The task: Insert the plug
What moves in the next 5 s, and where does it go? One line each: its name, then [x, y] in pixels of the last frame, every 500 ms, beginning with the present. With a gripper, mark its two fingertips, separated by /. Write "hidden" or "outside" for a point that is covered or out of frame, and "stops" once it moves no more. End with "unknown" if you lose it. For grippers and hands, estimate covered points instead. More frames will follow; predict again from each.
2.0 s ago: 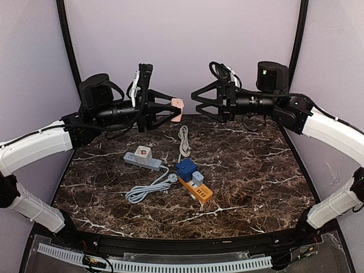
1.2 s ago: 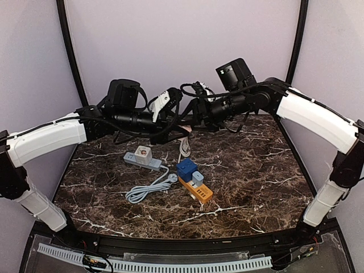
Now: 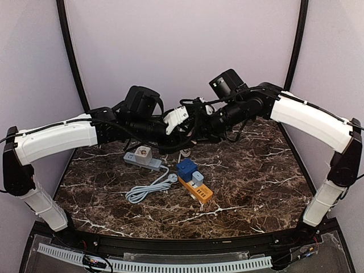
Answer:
pink plug adapter: [192, 140] [192, 140] [196, 144] [212, 139] [217, 140] [224, 143] [226, 143] [232, 142] [242, 144] [250, 147] [257, 149]
light blue power strip: [143, 162] [143, 162] [143, 162] [143, 162] [143, 162] [143, 162] [144, 162] [151, 167] [167, 179] [191, 183] [208, 182]
white cube adapter: [143, 155] [143, 155] [143, 155] [143, 155] [143, 155] [143, 155] [145, 156] [152, 161] [168, 174] [193, 178] [210, 176]
orange power strip: [195, 187] [195, 187] [195, 187] [195, 187] [195, 187] [195, 187] [195, 187] [195, 187] [196, 187] [210, 181] [224, 175]
dark blue cube adapter: [187, 169] [187, 169] [187, 169] [187, 169] [187, 169] [187, 169] [187, 169] [187, 169] [187, 169] [201, 164] [214, 161]
small light blue charger: [197, 178] [197, 178] [197, 178] [197, 178] [197, 178] [197, 178] [197, 178] [197, 178] [198, 178] [212, 172] [227, 166]
robot's left gripper: [189, 134]/[193, 145] [189, 135]/[192, 146] [174, 129]/[182, 156] [137, 130]/[153, 150] [126, 140]/[145, 151] [132, 145]/[151, 152] [139, 152]/[151, 156] [146, 156]/[157, 160] [163, 169]/[174, 175] [185, 172]/[195, 179] [206, 169]/[215, 175]
robot's right gripper: [183, 139]/[192, 142] [184, 141]/[190, 143] [194, 142]/[199, 143] [210, 137]/[216, 138] [214, 137]/[219, 138] [222, 141]/[227, 142] [224, 142]/[229, 143] [231, 139]/[237, 140] [241, 142]/[246, 143] [249, 144]/[254, 145] [256, 147]/[262, 148]

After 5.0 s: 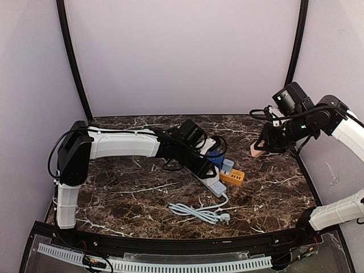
pink plug adapter: [258, 149] [247, 151] [228, 152] [209, 160] [190, 169] [191, 176] stops
light blue power strip: [209, 181] [195, 196] stops
white cube adapter: [210, 176] [196, 192] stops
robot's left gripper: [206, 169]/[215, 176] [190, 184]/[198, 193] [187, 181]/[202, 193] [146, 150]/[164, 161] [126, 156]/[145, 167] [121, 158]/[142, 167] stops
robot's right gripper: [256, 147]/[262, 148] [247, 148]/[253, 149] [228, 151]/[233, 151] [202, 154]/[207, 153] [187, 168]/[192, 167] [189, 175]/[194, 174] [188, 177]/[193, 176] stops

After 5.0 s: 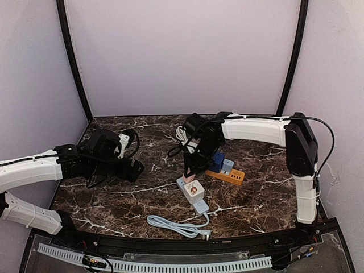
pink plug adapter: [189, 177] [189, 177] [189, 177] [188, 177] [187, 178] [187, 179] [187, 180] [187, 180] [187, 177] [187, 168] [188, 163]
light blue power strip: [193, 197] [193, 197] [193, 197] [193, 197] [193, 197] [193, 197] [192, 196] [192, 196] [192, 193] [191, 185] [192, 180]
white cube adapter: [194, 192] [194, 192] [194, 192] [194, 192] [194, 192] [194, 192] [193, 192] [193, 192] [193, 188] [192, 179] [193, 175]
robot's left gripper: [123, 160]/[143, 168] [123, 160]/[143, 168] [123, 161]/[144, 169] [124, 161]/[144, 170] [122, 163]/[142, 173] [125, 152]/[146, 163] [125, 153]/[146, 165] [123, 155]/[143, 166] [121, 151]/[142, 162] [118, 148]/[139, 159] [119, 146]/[141, 157]
robot's right gripper: [187, 176]/[191, 175] [187, 175]/[192, 174] [187, 175]/[192, 174] [186, 176]/[191, 174] [184, 177]/[190, 175] [184, 178]/[189, 176] [184, 179]/[189, 177] [184, 181]/[190, 180] [184, 179]/[189, 177] [184, 169]/[189, 167] [185, 163]/[190, 162]

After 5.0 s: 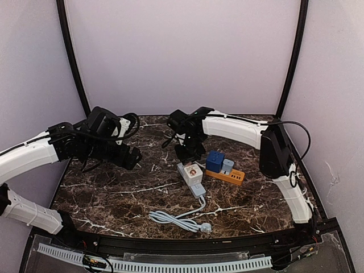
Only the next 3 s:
robot's left gripper: [120, 146]/[141, 157] [121, 146]/[142, 156] [119, 142]/[140, 152] [109, 120]/[130, 135] [85, 109]/[107, 121] [73, 120]/[95, 122] [73, 119]/[94, 116]
robot's right gripper: [185, 163]/[190, 162] [184, 162]/[195, 158] [172, 140]/[193, 136] [195, 100]/[218, 100] [242, 105]/[265, 107] [267, 115]/[288, 124] [273, 116]/[293, 128]

